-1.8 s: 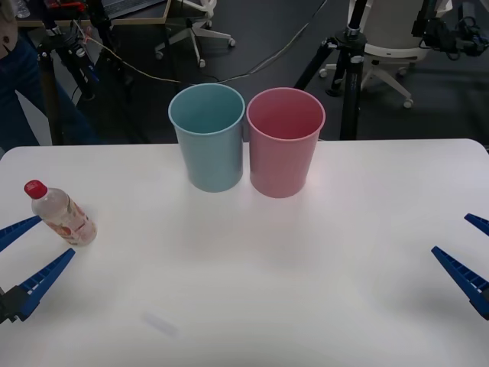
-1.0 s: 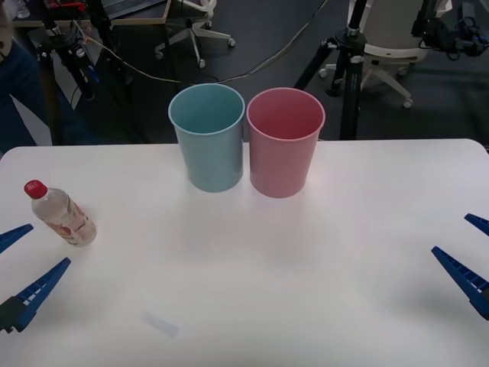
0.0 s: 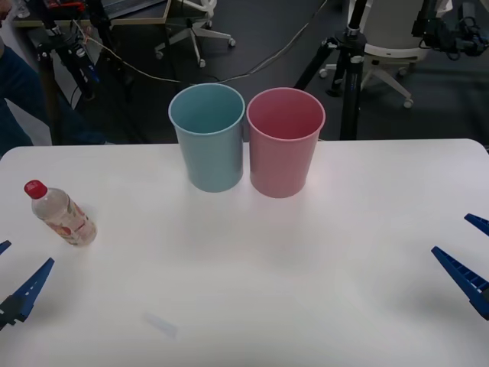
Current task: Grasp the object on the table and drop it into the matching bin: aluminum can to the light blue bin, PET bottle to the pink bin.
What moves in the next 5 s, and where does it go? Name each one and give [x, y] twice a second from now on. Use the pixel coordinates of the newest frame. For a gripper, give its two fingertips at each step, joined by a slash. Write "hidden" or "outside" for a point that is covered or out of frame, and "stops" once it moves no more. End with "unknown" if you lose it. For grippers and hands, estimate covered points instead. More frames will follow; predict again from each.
clear PET bottle with red cap: [64, 216] [64, 216] [64, 216] [64, 216] [63, 214] [62, 211] [63, 214] [62, 224] [68, 235] [91, 229] [121, 202]
robot's left gripper: [48, 263]/[8, 246] [68, 244]/[29, 229] [76, 224]/[36, 212] [89, 209]/[50, 199] [78, 201]/[59, 197] [71, 198]/[62, 196] [71, 201]/[63, 198] [70, 211]/[61, 207] [80, 227]/[73, 221] [106, 220]/[98, 212] [140, 199]/[132, 188]

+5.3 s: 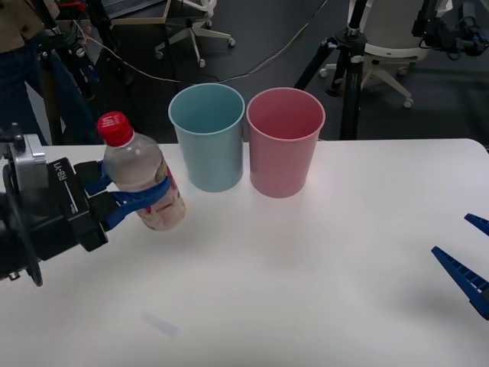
clear PET bottle with red cap: [144, 176] [187, 128] [226, 86] [258, 61] [284, 54] [298, 55] [299, 55] [302, 61] [278, 143] stops
robot's left gripper: [164, 173]/[157, 162] [207, 126]/[199, 116] [246, 82]/[239, 74] [276, 54]/[268, 47] [302, 47]/[293, 41] [318, 44]/[309, 39] [318, 45]/[308, 40] [326, 47]/[304, 35] [336, 51]/[294, 29] [338, 49]/[296, 28] [330, 48]/[290, 26]

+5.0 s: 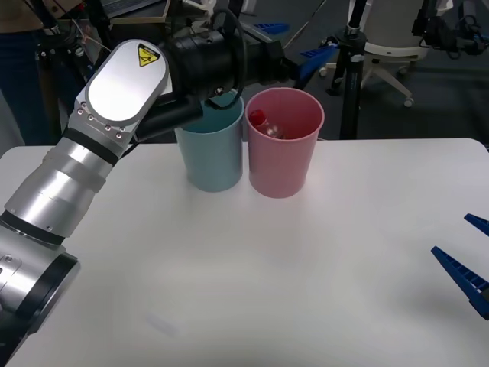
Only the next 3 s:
robot's left gripper: [330, 48]/[290, 26] [297, 63]/[265, 35] [252, 89]/[226, 55] [201, 118]/[176, 77] [134, 153]/[108, 109] [88, 172]/[56, 131] [68, 208]/[34, 172]

